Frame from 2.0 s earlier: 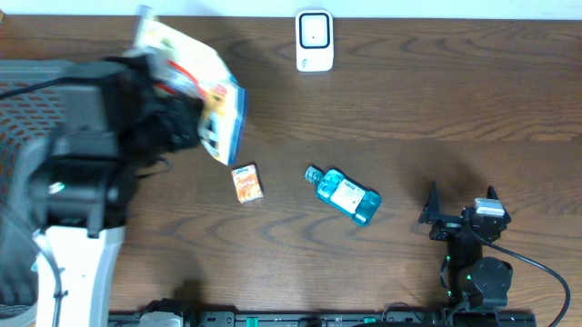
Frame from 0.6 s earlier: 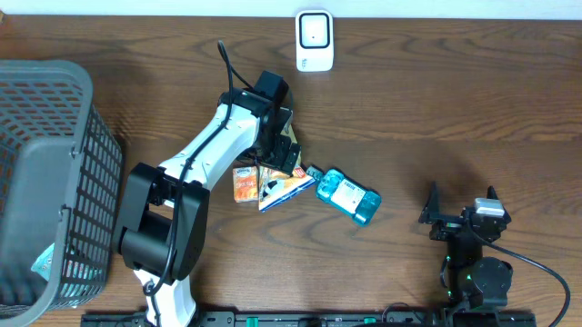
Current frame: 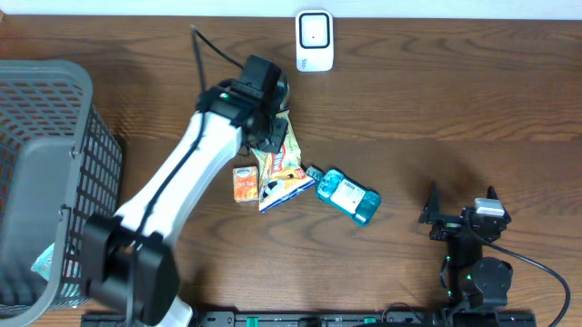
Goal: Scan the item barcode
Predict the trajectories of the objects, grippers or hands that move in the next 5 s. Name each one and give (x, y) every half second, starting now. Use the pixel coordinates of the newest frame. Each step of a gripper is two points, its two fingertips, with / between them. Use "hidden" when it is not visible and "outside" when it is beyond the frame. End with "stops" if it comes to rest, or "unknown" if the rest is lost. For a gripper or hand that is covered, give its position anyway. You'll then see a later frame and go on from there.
robot's left gripper: (268, 137)/(270, 137) (265, 121)/(273, 123) (269, 137)/(270, 138) (267, 151)/(269, 151) (264, 137)/(266, 137) (260, 152)/(261, 152) (262, 174)/(263, 174) (262, 177)/(264, 177) (243, 125)/(282, 127) (62, 108)/(113, 74) (8, 172)/(19, 117)

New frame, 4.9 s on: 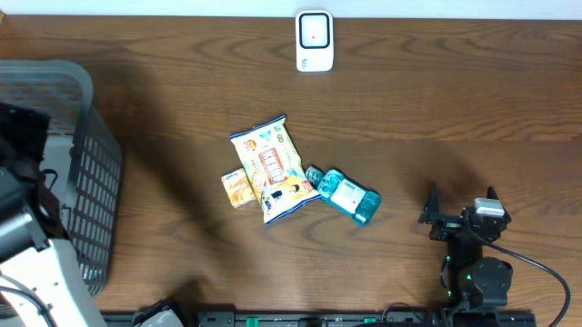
light teal wipes packet: hidden (50, 263) hidden hidden hidden (49, 230) (11, 151) (45, 55) (171, 97) (255, 137) (318, 151)
robot's left gripper: (1, 165)/(16, 110) (25, 235)/(16, 185) (57, 265)/(58, 224) (57, 279)/(63, 250) (60, 274)/(61, 270) (34, 214)/(34, 210) outside (45, 46)/(47, 44) (202, 97)/(204, 97) (261, 144)/(264, 145) (326, 146)/(330, 147)

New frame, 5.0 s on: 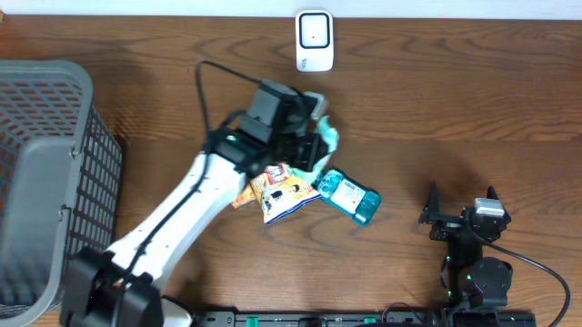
light teal wipes packet: (318, 151) (343, 142) (349, 140) stops
robot's left gripper: (326, 146)/(330, 147) (352, 126)/(356, 125) (343, 135)/(373, 131) (328, 81)/(374, 96) (227, 33)/(289, 51) (217, 30)/(274, 53) (151, 35)/(217, 55) (65, 100)/(159, 113) (9, 219)/(122, 230) (50, 251)/(156, 272) (47, 320)/outside
robot's right gripper: (434, 182)/(486, 187) (434, 182)/(486, 187) (434, 182)/(486, 187) (434, 182)/(486, 187) (434, 182)/(486, 187) (434, 182)/(486, 187) (434, 182)/(486, 187) (434, 182)/(486, 187) (434, 182)/(486, 187) (404, 188)/(430, 188) (399, 197)/(420, 182)

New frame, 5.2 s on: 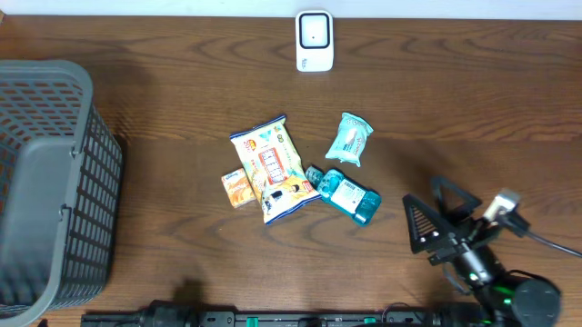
blue mouthwash bottle: (346, 195) (346, 195) (346, 195) (346, 195) (346, 195) (346, 196) (346, 197) (346, 199) (325, 174) (310, 151) (312, 129)
robot's left gripper: (49, 318)/outside (31, 311)/(144, 320) outside outside/(87, 325) outside outside outside outside outside outside outside
robot's right gripper: (407, 193)/(433, 175) (394, 128)/(442, 125) (312, 127)/(352, 105) (309, 158)/(332, 140) (310, 172)/(327, 155) (305, 182)/(320, 165) (306, 179)/(322, 162) (313, 182)/(320, 174) (296, 150)/(303, 144) (295, 124)/(303, 119) (297, 101)/(307, 98)

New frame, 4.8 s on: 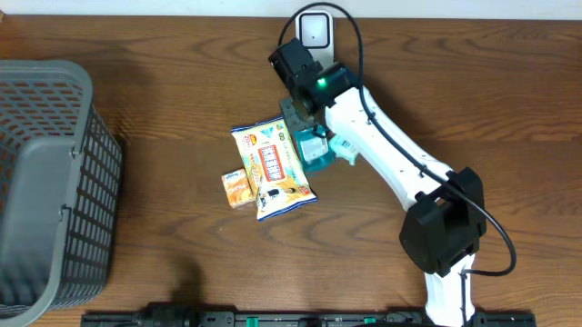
blue mouthwash bottle: (312, 144) (313, 108) (315, 115) (320, 118) (325, 115) stops
robot's left gripper: outside outside outside outside outside outside/(99, 304) outside/(96, 307) outside/(103, 290) (71, 204)/(154, 203) (115, 178)/(179, 183) (127, 186)/(187, 193)
robot's right gripper: (300, 115)/(309, 112) (308, 93)/(318, 92) (318, 100)/(327, 105) (311, 102)/(336, 112) (304, 88)/(356, 86) (321, 123)/(373, 111) (327, 128)/(380, 118) (336, 116)/(389, 105) (342, 105)/(394, 97) (330, 123)/(375, 107) (326, 122)/(362, 95)

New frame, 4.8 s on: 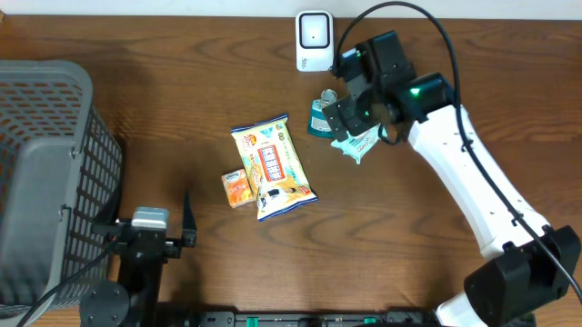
blue mouthwash bottle: (325, 115) (325, 115) (324, 115) (320, 112) (318, 109) (328, 126) (329, 129) (319, 142) (327, 155) (341, 166) (341, 165)
robot's left gripper: (125, 183)/(185, 190) (135, 195)/(191, 204) (153, 240)/(201, 251) stops
robot's right gripper: (329, 120)/(369, 97) (320, 129)/(348, 96) (316, 119)/(340, 82) (312, 123)/(332, 93) (319, 112)/(324, 104) (328, 126)/(335, 119) (330, 133)/(338, 127) (309, 140)/(319, 134) (343, 148)/(356, 143) (339, 166)/(351, 162) (332, 166)/(348, 161)

